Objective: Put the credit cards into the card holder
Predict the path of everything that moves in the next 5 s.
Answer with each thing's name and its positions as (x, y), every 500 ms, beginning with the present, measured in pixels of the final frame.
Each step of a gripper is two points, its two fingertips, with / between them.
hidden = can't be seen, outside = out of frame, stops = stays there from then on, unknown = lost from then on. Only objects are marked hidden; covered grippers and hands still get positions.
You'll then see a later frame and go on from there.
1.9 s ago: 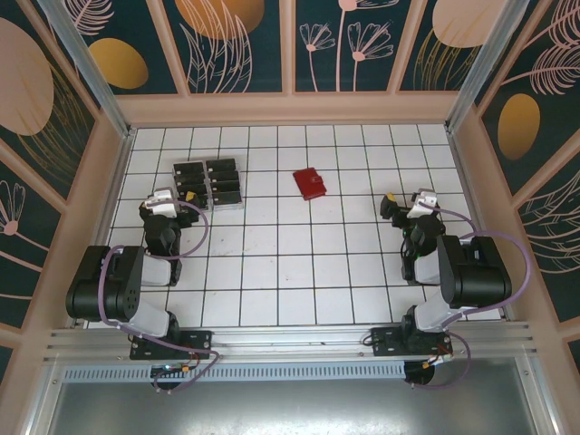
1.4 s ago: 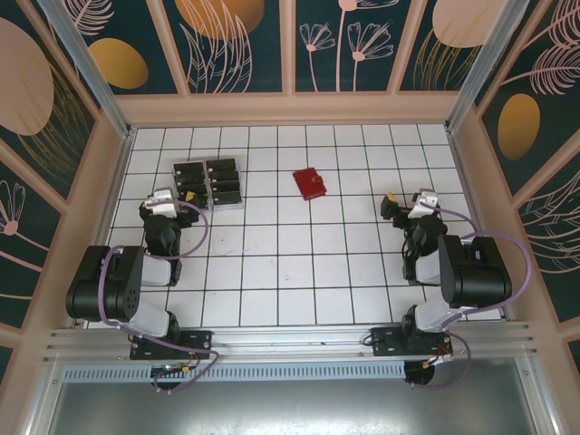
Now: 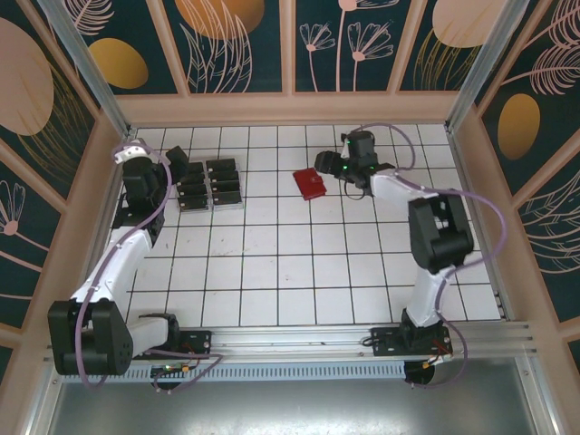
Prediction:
red card holder: (309, 183) (309, 183) (306, 188) (299, 209) (296, 239) (298, 257) stops
clear tiered stand with black cards: (208, 185) (208, 185) (208, 185) (208, 185) (208, 185) (208, 185) (208, 185) (208, 185) (208, 185) (211, 183) (223, 181)
black credit card: (227, 198) (227, 198) (227, 198) (227, 198) (227, 198) (227, 198) (227, 198) (227, 198) (227, 198) (230, 195) (243, 191)
robot's left gripper: (144, 166)/(173, 150) (156, 168)/(184, 153) (160, 170)/(186, 154) (162, 170)/(188, 155) (165, 172)/(190, 156) (160, 170)/(186, 153) (157, 159)/(182, 143) (158, 164)/(177, 145) (164, 163)/(179, 144) (171, 170)/(185, 151) (184, 174)/(196, 156)
robot's right gripper: (320, 161)/(337, 166) (307, 169)/(324, 172) (311, 177)/(315, 177) (309, 198)/(309, 198) (305, 230)/(305, 230) (303, 243)/(314, 245) (273, 200)/(291, 201) (242, 194)/(262, 192) (237, 197)/(258, 193) (243, 195)/(263, 192) (257, 188)/(277, 187)

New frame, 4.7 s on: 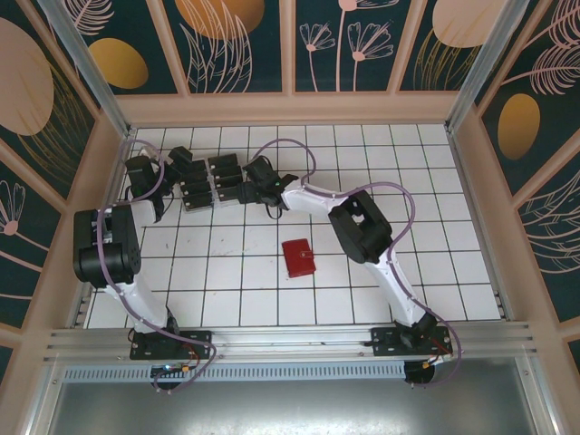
clear tiered stand with black cards: (212, 182) (230, 180) (253, 178) (285, 176) (303, 177) stops
black credit card: (231, 193) (250, 190) (273, 187) (303, 188) (320, 191) stops
robot's left gripper: (174, 172)/(187, 152) (192, 174)/(205, 155) (216, 160)/(229, 143) (254, 147)/(270, 132) (278, 146)/(295, 132) (266, 145)/(284, 130) (218, 155)/(238, 138) (210, 220)/(232, 204) (213, 221)/(235, 206) (214, 218)/(235, 203) (215, 217)/(236, 202)
robot's right gripper: (246, 193)/(266, 190) (263, 186)/(283, 186) (287, 184)/(307, 186) (319, 187)/(339, 192) (340, 192)/(359, 199) (333, 186)/(352, 191) (298, 226)/(317, 224) (301, 254)/(316, 251) (298, 253)/(313, 250) (303, 254)/(310, 252) (303, 253)/(311, 251)

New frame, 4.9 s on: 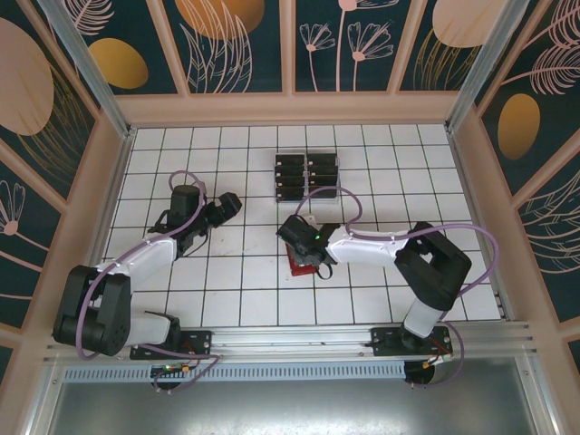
red card holder: (301, 256) (303, 256) (303, 256) (291, 245) (279, 235) (267, 225) (268, 229) (267, 229) (267, 229) (267, 229) (276, 237)
robot's left gripper: (215, 217)/(236, 202) (215, 216)/(236, 202) (218, 216)/(239, 202) (240, 225)/(259, 212) (248, 223)/(262, 212) (258, 216)/(264, 211) (262, 216)/(263, 216) (261, 216)/(262, 215) (261, 215)/(262, 215) (261, 215)/(262, 214) (248, 227)/(262, 219)
robot's right gripper: (304, 252)/(309, 251) (305, 253)/(311, 251) (308, 250)/(308, 250) (292, 239)/(292, 239) (277, 220)/(277, 220) (272, 219)/(273, 219) (304, 232)/(304, 232) (297, 235)/(308, 238) (292, 229)/(304, 232) (291, 229)/(291, 229) (292, 230)/(292, 230)

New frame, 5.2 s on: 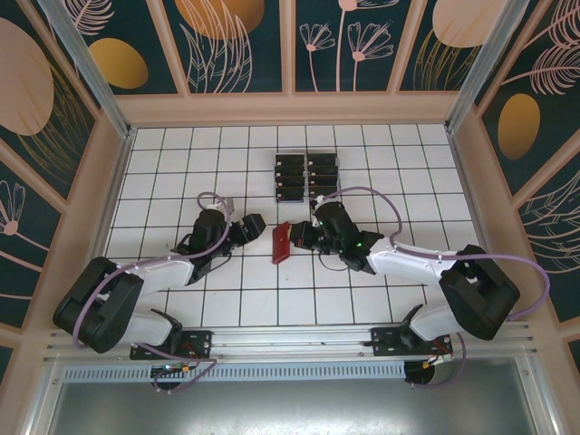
robot's left gripper: (248, 228)/(263, 220) (258, 221)/(274, 215) (258, 226)/(273, 220) (251, 239)/(260, 236) (252, 242)/(259, 240) (251, 244)/(259, 242) (243, 238)/(257, 236) (241, 240)/(256, 239) (241, 240)/(256, 239) (239, 240)/(255, 239) (219, 233)/(237, 226)
robot's right gripper: (291, 232)/(291, 232) (289, 232)/(289, 232) (289, 230)/(289, 230) (307, 247)/(312, 249) (300, 236)/(308, 238) (285, 242)/(293, 244) (291, 247)/(298, 249) (288, 247)/(299, 250) (283, 243)/(293, 246) (275, 239)/(285, 241) (260, 242)/(271, 244)

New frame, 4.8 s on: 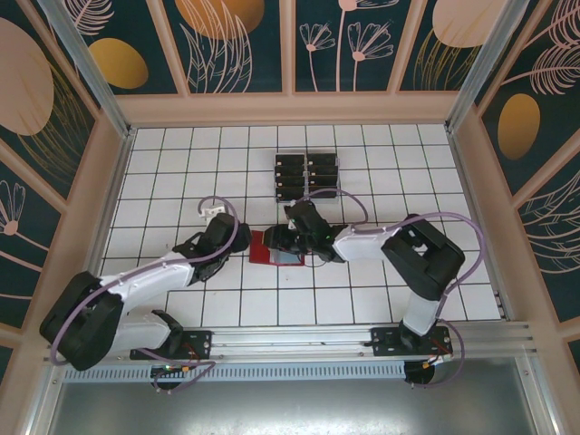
clear tiered stand with black cards: (306, 178) (306, 178) (306, 178) (306, 178) (306, 178) (306, 178) (306, 178) (308, 178) (333, 181) (339, 182) (342, 183)
black credit card: (323, 192) (323, 192) (323, 192) (323, 192) (323, 192) (323, 192) (323, 192) (324, 192) (348, 197) (353, 198) (356, 198)
robot's left gripper: (225, 234)/(243, 229) (218, 234)/(236, 228) (220, 236)/(239, 230) (236, 236)/(255, 232) (238, 228)/(261, 223) (255, 152)/(279, 141) (270, 151)/(290, 135) (276, 159)/(294, 143) (305, 154)/(324, 141) (294, 155)/(314, 142) (258, 158)/(280, 145)
robot's right gripper: (265, 239)/(276, 242) (256, 243)/(268, 246) (253, 229)/(266, 232) (313, 194)/(328, 197) (333, 172)/(349, 176) (337, 173)/(351, 179) (353, 186)/(365, 193) (355, 195)/(367, 203) (357, 197)/(368, 205) (349, 182)/(364, 186) (376, 149)/(390, 156)

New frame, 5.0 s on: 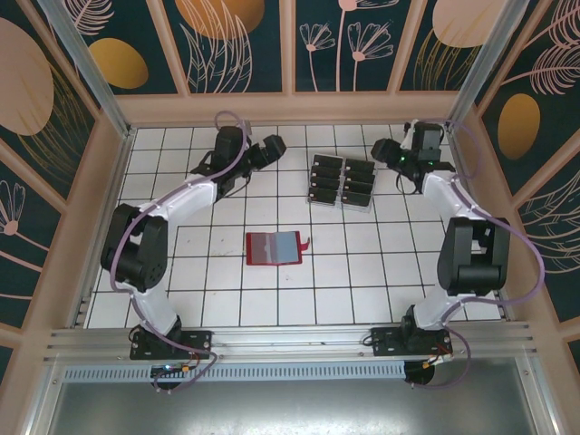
black credit card: (356, 198) (356, 198) (353, 202) (348, 210) (348, 210) (348, 210) (348, 210) (348, 210) (347, 210) (343, 210) (338, 207)
robot's left gripper: (258, 157)/(280, 144) (245, 179)/(268, 167) (243, 182)/(267, 170) (243, 188)/(266, 176) (233, 196)/(259, 186) (225, 201)/(252, 191) (224, 202)/(250, 192) (224, 204)/(250, 194) (224, 205)/(250, 196) stops
robot's right gripper: (376, 149)/(390, 157) (370, 151)/(379, 161) (366, 159)/(372, 168) (367, 166)/(373, 176) (338, 166)/(352, 168) (340, 197)/(350, 194) (343, 201)/(353, 198) (344, 205)/(353, 202) (346, 210)/(353, 206) (347, 209)/(351, 207) (344, 204)/(344, 204)

